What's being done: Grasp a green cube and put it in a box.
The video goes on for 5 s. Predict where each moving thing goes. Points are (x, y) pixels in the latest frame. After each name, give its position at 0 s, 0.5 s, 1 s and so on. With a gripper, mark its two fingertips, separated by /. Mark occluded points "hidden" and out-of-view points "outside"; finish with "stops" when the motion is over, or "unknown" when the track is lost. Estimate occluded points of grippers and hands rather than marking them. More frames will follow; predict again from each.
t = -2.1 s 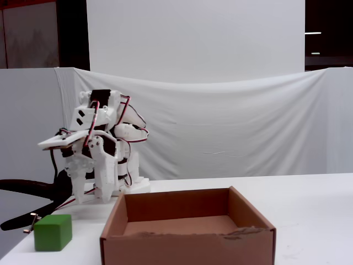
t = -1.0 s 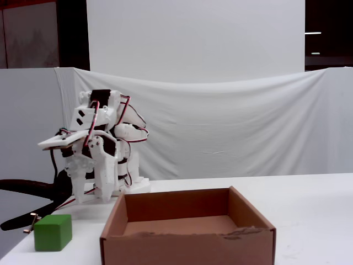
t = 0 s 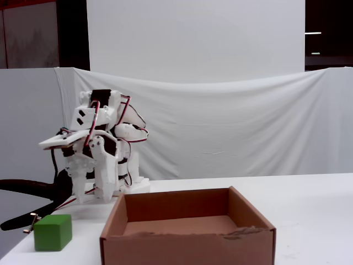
green cube: (53, 232) (53, 232) (53, 232) (53, 232) (53, 232) (53, 232) (53, 232) (53, 232) (52, 233) (59, 217) (73, 190)
gripper: (78, 216)/(87, 216) (87, 218)/(97, 219) (79, 196)/(88, 197) (33, 196)/(38, 197) outside outside/(5, 236) (8, 246)/(24, 249) (19, 254)/(35, 258) (23, 256)/(35, 259) (26, 256)/(32, 257) (44, 219)/(51, 219)

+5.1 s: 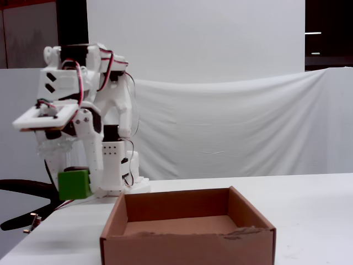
green cube: (76, 185) (119, 166) (148, 189) (158, 205) (162, 212) (163, 217) stops
gripper: (52, 208)/(59, 208) (105, 181)/(114, 180) (141, 211)/(149, 209) (153, 226)/(161, 224) (159, 235)/(167, 233) (158, 243)/(165, 241) (144, 212)/(160, 209) (71, 186)/(84, 185) (77, 216)/(86, 216) stops

